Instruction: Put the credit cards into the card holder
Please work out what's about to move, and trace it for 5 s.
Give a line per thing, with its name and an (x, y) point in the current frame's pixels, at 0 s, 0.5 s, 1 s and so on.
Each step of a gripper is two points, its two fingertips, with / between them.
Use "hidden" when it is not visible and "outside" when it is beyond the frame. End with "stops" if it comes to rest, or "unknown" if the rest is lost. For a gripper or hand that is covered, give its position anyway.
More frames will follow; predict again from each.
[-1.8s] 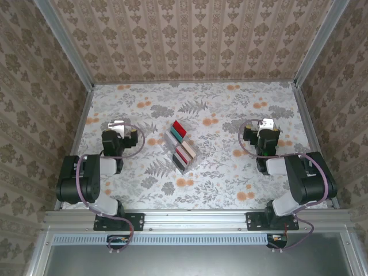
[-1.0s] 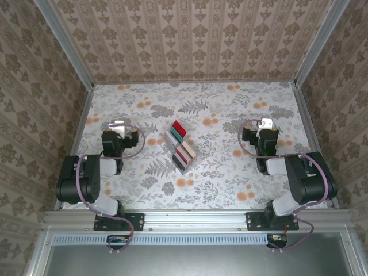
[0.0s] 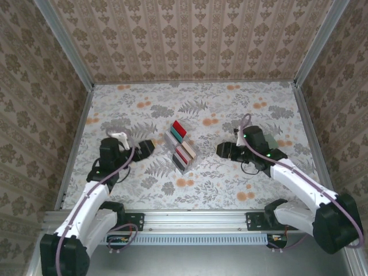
clear plastic card rack: (181, 147) (181, 147) (179, 145) (178, 143) (177, 140) (176, 137) stops
green card holder wallet: (265, 143) (265, 143) (265, 143) (264, 143) (263, 144) (262, 144) (243, 160) (230, 172) (230, 172) stops
red credit card with black stripe: (181, 156) (181, 156) (181, 153) (180, 151) (180, 148) (179, 145) stops
robot's left gripper: (138, 148)/(152, 143) (159, 170)/(173, 167) (171, 168)/(184, 166) (175, 159)/(189, 155) (171, 157)/(185, 153) (169, 155)/(183, 152) (166, 155)/(180, 153) (167, 154)/(181, 153) (167, 156)/(182, 155) (170, 157)/(184, 157) (172, 158)/(186, 158)
robot's right gripper: (217, 150)/(227, 152) (204, 164)/(210, 165) (196, 167)/(200, 169) (194, 152)/(198, 154) (226, 134)/(232, 137) (261, 136)/(266, 140) (233, 155)/(239, 158) (233, 155)/(237, 157) (236, 165)/(241, 168) (231, 182)/(237, 185) (244, 167)/(249, 170)

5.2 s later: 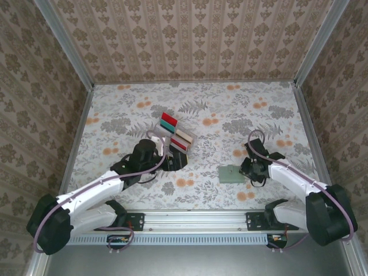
green card holder wallet: (232, 174) (209, 173) (209, 173) (205, 179) (201, 185) (202, 184) (204, 183) stops
robot's left gripper: (173, 159)/(187, 159) (174, 158)/(188, 158) (176, 163)/(190, 161) (184, 168)/(194, 164) (184, 178)/(195, 173) (190, 183)/(199, 180) (194, 179)/(198, 177) (197, 176)/(203, 174) (195, 177)/(202, 175) (196, 176)/(196, 176) (195, 176)/(195, 176)
robot's right gripper: (243, 172)/(248, 175) (220, 181)/(225, 183) (216, 164)/(222, 165) (207, 177)/(212, 178) (211, 182)/(215, 183) (209, 186)/(213, 187) (210, 186)/(213, 187) (210, 186)/(213, 187) (210, 186)/(214, 187) (212, 182)/(217, 184) (203, 179)/(209, 179)

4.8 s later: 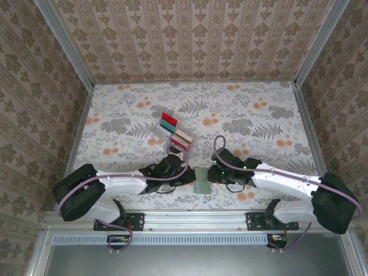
robot's left gripper: (195, 176)/(196, 176) (194, 177)/(194, 177) (193, 177)/(193, 177) (190, 178)/(190, 178) (191, 178)/(191, 178) (189, 179)/(190, 179) (190, 179)/(191, 179) (187, 178)/(191, 177) (161, 159)/(170, 155) (153, 160)/(161, 154) (151, 162)/(159, 156)
robot's right gripper: (210, 176)/(215, 177) (200, 181)/(207, 181) (204, 177)/(205, 177) (218, 175)/(220, 175) (219, 177)/(224, 177) (219, 176)/(226, 176) (209, 172)/(213, 172) (213, 178)/(217, 178) (201, 142)/(209, 141) (191, 133)/(197, 131) (191, 133)/(195, 132)

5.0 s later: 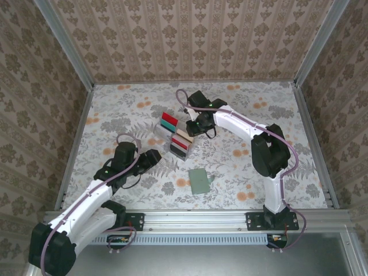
clear plastic card rack: (176, 136) (186, 134) (200, 133) (207, 133) stops
red credit card with black stripe: (179, 144) (188, 142) (201, 142) (207, 142) (209, 142) (209, 142) (210, 142) hidden hidden hidden (209, 140)
robot's left gripper: (151, 162)/(159, 156) (152, 162)/(160, 156) (154, 164)/(162, 158) (159, 160)/(168, 155) (160, 161)/(170, 155) stops
robot's right gripper: (191, 133)/(195, 132) (197, 134)/(198, 133) (217, 137)/(218, 136) (222, 134)/(228, 132) (204, 139)/(211, 136) (205, 140)/(211, 137) (207, 141)/(213, 138) (210, 139)/(213, 136) (210, 138)/(212, 136) (209, 137)/(210, 137) (209, 136)/(209, 136)

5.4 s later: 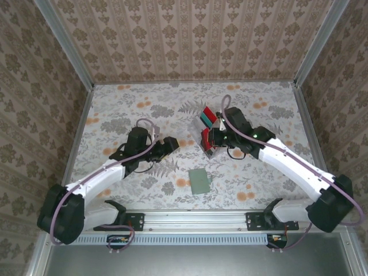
red credit card with black stripe: (206, 139) (198, 138) (193, 137) (193, 134) (196, 138) (202, 158) (214, 175) (219, 177) stops
robot's left gripper: (170, 152)/(179, 145) (186, 137)/(192, 131) (190, 133)/(191, 132) (191, 129)/(191, 129) (188, 133)/(190, 129) (172, 155)/(182, 149) (172, 173)/(187, 170) (184, 172)/(204, 173) (187, 175)/(208, 178) (187, 175)/(207, 178) (186, 172)/(202, 174)
robot's right gripper: (209, 137)/(209, 137) (200, 139)/(200, 139) (198, 135)/(198, 135) (197, 132)/(199, 134) (196, 133)/(197, 133) (203, 157)/(203, 157) (217, 171)/(217, 171) (222, 176)/(222, 176) stops

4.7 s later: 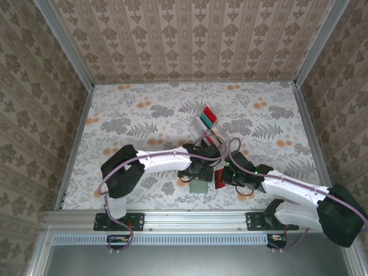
red credit card with black stripe: (220, 178) (221, 178) (222, 176) (216, 170) (214, 170) (212, 170) (209, 171) (205, 173) (202, 174) (210, 172) (215, 170)
robot's left gripper: (186, 174)/(205, 177) (186, 172)/(197, 173) (182, 173)/(182, 173) (185, 171)/(185, 171) (185, 172)/(186, 172) (186, 172)/(186, 172) (188, 173)/(188, 173) stops
robot's right gripper: (223, 176)/(224, 176) (225, 176)/(225, 176) (225, 173)/(225, 173) (219, 167)/(219, 168) (216, 171)/(217, 171) (215, 172)/(215, 172) (210, 170)/(210, 170) (204, 170)/(204, 170) (204, 171)/(205, 171) (206, 170)/(206, 171) (220, 170)/(220, 170)

